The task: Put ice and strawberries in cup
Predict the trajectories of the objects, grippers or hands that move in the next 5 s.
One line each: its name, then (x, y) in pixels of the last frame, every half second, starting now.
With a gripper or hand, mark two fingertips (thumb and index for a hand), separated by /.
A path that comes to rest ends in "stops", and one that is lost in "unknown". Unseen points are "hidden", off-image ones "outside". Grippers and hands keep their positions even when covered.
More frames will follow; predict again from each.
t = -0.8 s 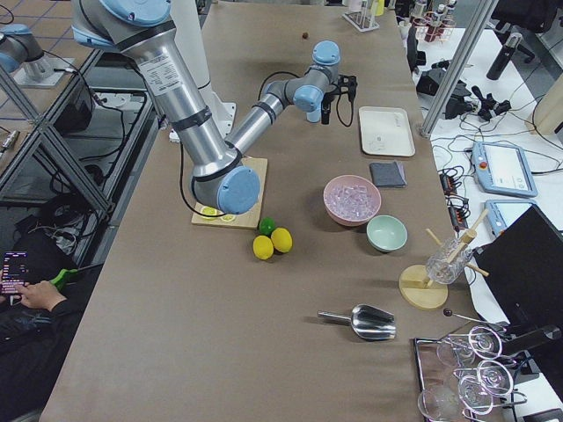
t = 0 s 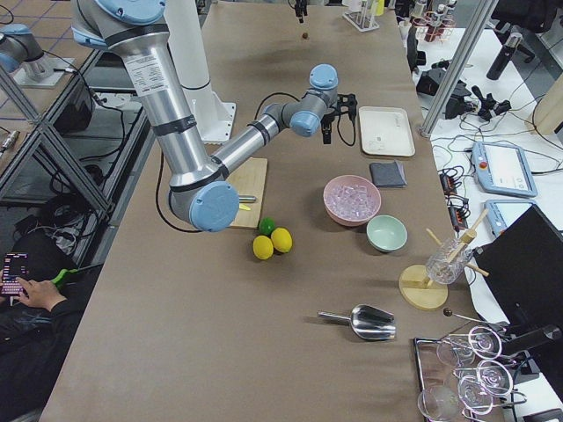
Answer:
small red strawberry: (305, 35) (305, 35) (305, 35) (305, 35) (305, 35) (305, 35) (316, 32) (331, 29) (341, 32) (329, 68) hidden
human hand: (29, 282)/(17, 279) (29, 283)/(16, 280) (28, 284)/(15, 281) (28, 284)/(15, 283) (27, 286)/(14, 285) (28, 286)/(17, 289) stops
robot's left gripper: (304, 16)/(300, 23) (307, 21)/(303, 29) (308, 26)/(304, 34) (306, 30)/(302, 38) (305, 32)/(301, 39) (304, 35)/(301, 39) (311, 32)/(309, 34) (337, 17)/(336, 19) (342, 33)/(343, 33) (329, 75)/(330, 76) (321, 95)/(322, 97)
robot's right gripper: (326, 122)/(327, 142) (326, 120)/(328, 141) (327, 120)/(328, 141) (327, 120)/(328, 141) (327, 121)/(328, 141) (327, 122)/(328, 143) (328, 123)/(329, 143) (329, 124)/(330, 145) (332, 127)/(332, 148) (337, 130)/(336, 151) (338, 132)/(338, 152)

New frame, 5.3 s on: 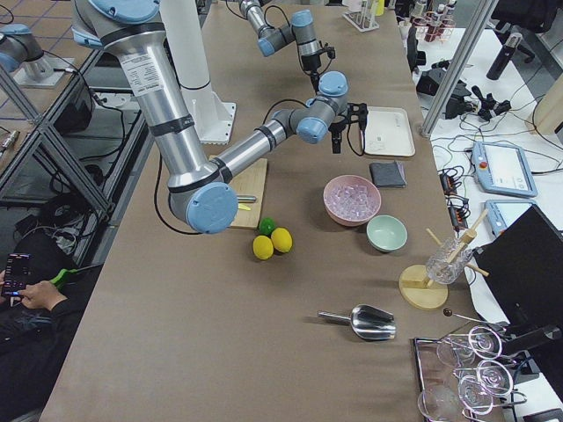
human hand: (28, 287)/(18, 292) (34, 284)/(38, 286) (41, 282)/(57, 281) (46, 280)/(66, 274) (49, 279)/(65, 268) (50, 279)/(66, 267) stops
robot's left gripper: (319, 97)/(320, 99) (316, 98)/(318, 101) (321, 85)/(323, 90) (345, 44)/(340, 51) (345, 16)/(342, 26) outside outside outside outside stops
robot's right gripper: (338, 131)/(338, 152) (338, 132)/(338, 152) (342, 133)/(342, 153) (345, 159)/(348, 181) (337, 217)/(342, 243) (320, 285)/(324, 318) (313, 300)/(314, 335) (319, 295)/(319, 330) (320, 290)/(319, 324) (323, 279)/(320, 311) (322, 277)/(320, 309)

